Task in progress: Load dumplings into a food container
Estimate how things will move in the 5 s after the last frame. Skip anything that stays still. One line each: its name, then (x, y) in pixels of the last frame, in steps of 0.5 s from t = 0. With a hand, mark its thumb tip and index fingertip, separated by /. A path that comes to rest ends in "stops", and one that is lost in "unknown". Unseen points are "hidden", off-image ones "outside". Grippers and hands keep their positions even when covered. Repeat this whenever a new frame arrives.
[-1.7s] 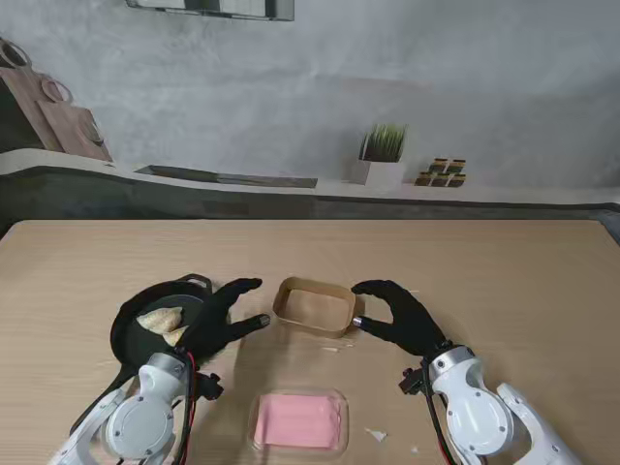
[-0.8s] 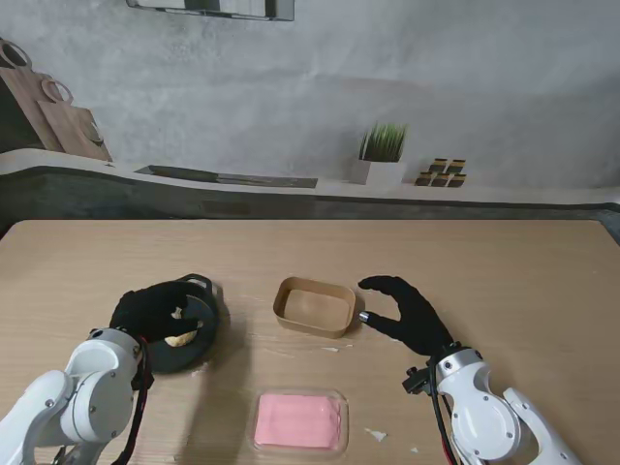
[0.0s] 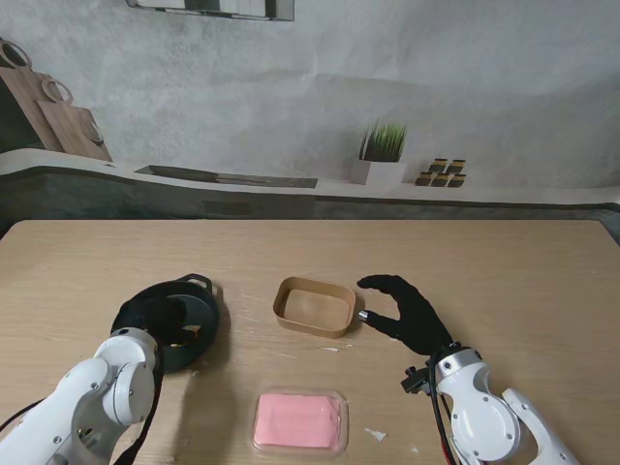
pale dumpling: (180, 336) (182, 335) (183, 333) (183, 332) (182, 331) (180, 329) (196, 312) (256, 300) (300, 304) (319, 314) (320, 315)
left black-gloved robot hand: (194, 336)/(182, 319) (190, 341)/(184, 321) (187, 344)/(186, 324) (186, 342)/(187, 323) (185, 341)/(188, 322) (180, 340)/(185, 318) (195, 325)/(200, 301) (257, 312)/(257, 288) (290, 308)/(291, 288) (282, 305)/(283, 277) (225, 313)/(222, 279)
right black-gloved robot hand: (360, 314)/(359, 283) (361, 314)/(360, 283) (363, 314)/(361, 283) (366, 313)/(363, 282) (368, 312)/(365, 281) stops

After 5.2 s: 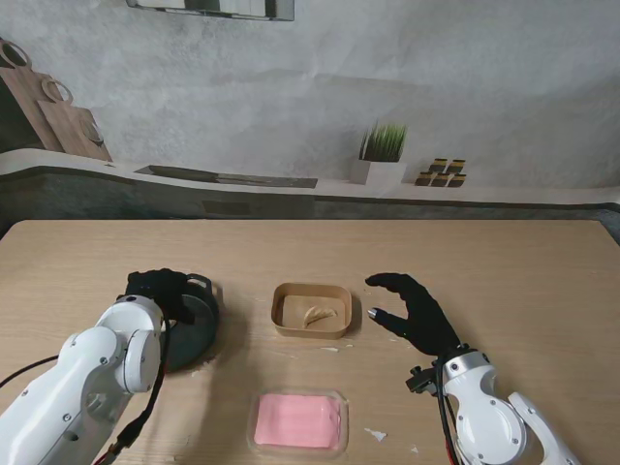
pale dumpling: hidden (165, 318) (165, 317) (167, 316) (174, 317) (179, 317) (181, 315) (182, 314) (180, 315) (190, 303) (255, 296)
left black-gloved robot hand: (192, 319)/(186, 286) (176, 324)/(166, 296) (175, 326)/(165, 304) (176, 327)/(169, 306) (178, 329)/(172, 309) (181, 328)/(177, 308) (183, 326)/(182, 306) (182, 325)/(183, 305) (177, 327)/(180, 304) (186, 317)/(190, 291) (250, 308)/(254, 285)

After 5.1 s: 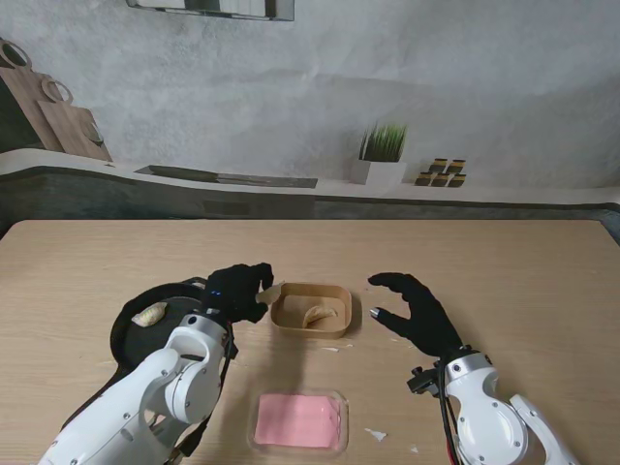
pale dumpling: (268, 294) (295, 306) (295, 304) (299, 315) stops
left black-gloved robot hand: (263, 307)/(267, 284) (289, 320)/(292, 295) (290, 313)/(292, 291) (281, 313)/(280, 287) (222, 313)/(212, 280) (166, 325)/(154, 296) (159, 324)/(145, 299) (162, 324)/(152, 302) (163, 327)/(155, 305) (163, 329)/(158, 309) (165, 330)/(163, 310)

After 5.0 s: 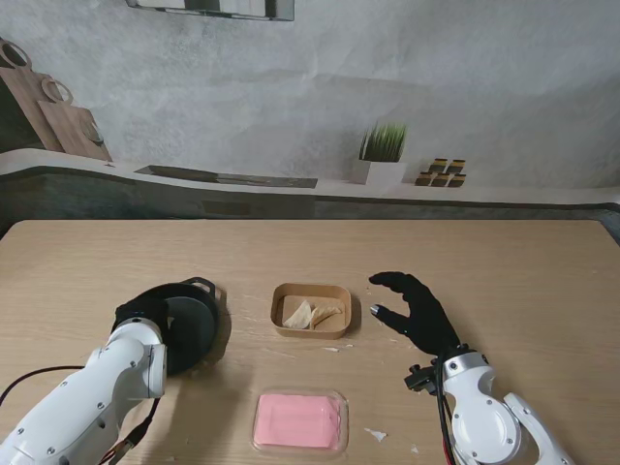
pale dumpling: (160, 320) (165, 319) (166, 316) (169, 318) (169, 310) (230, 297) (276, 295) (292, 296) (292, 296) (294, 302) (295, 302)
left black-gloved robot hand: (165, 330)/(163, 310) (169, 328)/(168, 309) (170, 325)/(169, 306) (170, 329)/(170, 306) (165, 324)/(170, 297) (226, 311)/(231, 284) (270, 310)/(275, 283) (287, 309)/(290, 284) (289, 307)/(288, 284) (288, 308)/(286, 288) (243, 314)/(231, 302)
right black-gloved robot hand: (372, 309)/(370, 279) (372, 309)/(370, 280) (371, 309)/(370, 280) (371, 309)/(370, 280) (371, 309)/(370, 280) (374, 308)/(372, 279) (377, 307)/(375, 278) (379, 307)/(377, 278) (379, 307)/(377, 278) (379, 307)/(377, 278) (363, 317)/(360, 289)

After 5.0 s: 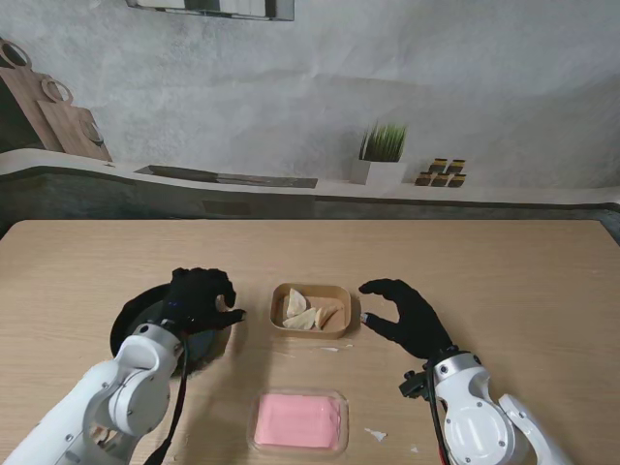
left black-gloved robot hand: (243, 314)/(231, 302) (228, 367)/(212, 353) (230, 396)/(215, 383) (233, 408)/(221, 395) (230, 406)/(221, 393) (235, 418)/(228, 406) (240, 429)/(234, 418) (226, 422)/(223, 411) (238, 426)/(235, 410) (234, 444)/(232, 431) (244, 439)/(242, 426)
right black-gloved robot hand: (363, 317)/(360, 289) (337, 364)/(348, 345) (331, 398)/(349, 387) (337, 411)/(357, 401) (337, 408)/(358, 399) (333, 406)/(354, 399) (328, 404)/(350, 398) (325, 403)/(346, 398) (326, 403)/(347, 398) (325, 404)/(347, 398) (320, 403)/(343, 396)

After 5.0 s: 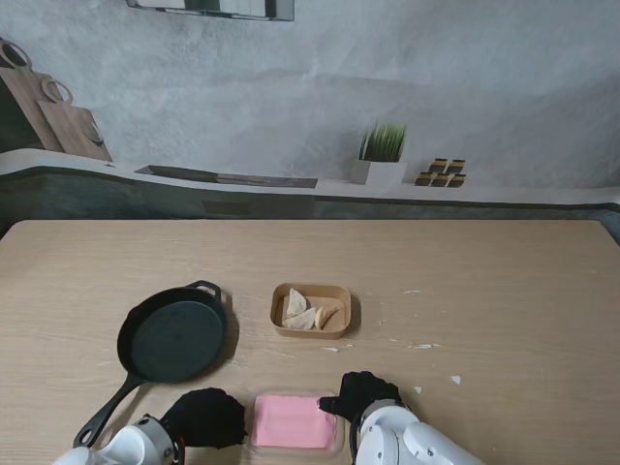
pink and clear plastic lid: (294, 423) (292, 424) (294, 427) (295, 428) (295, 427) (294, 446) (288, 453) (290, 454) (290, 443) stops
left black-gloved robot hand: (244, 439)/(242, 426) (245, 436)/(242, 423) (246, 433)/(243, 421) (246, 433)/(243, 421) (246, 433)/(243, 421) (245, 433)/(243, 421) (240, 430)/(237, 406) (249, 449)/(257, 403) (255, 419)/(274, 383) (237, 407)/(224, 398) (239, 442)/(234, 425)
right black-gloved robot hand: (320, 403)/(343, 396) (317, 398)/(331, 386) (327, 408)/(338, 389) (325, 403)/(335, 376) (328, 405)/(345, 390) (314, 403)/(326, 391) (315, 401)/(323, 381) (321, 404)/(328, 383) (323, 405)/(329, 384) (325, 409)/(335, 390) (316, 420)/(330, 404)

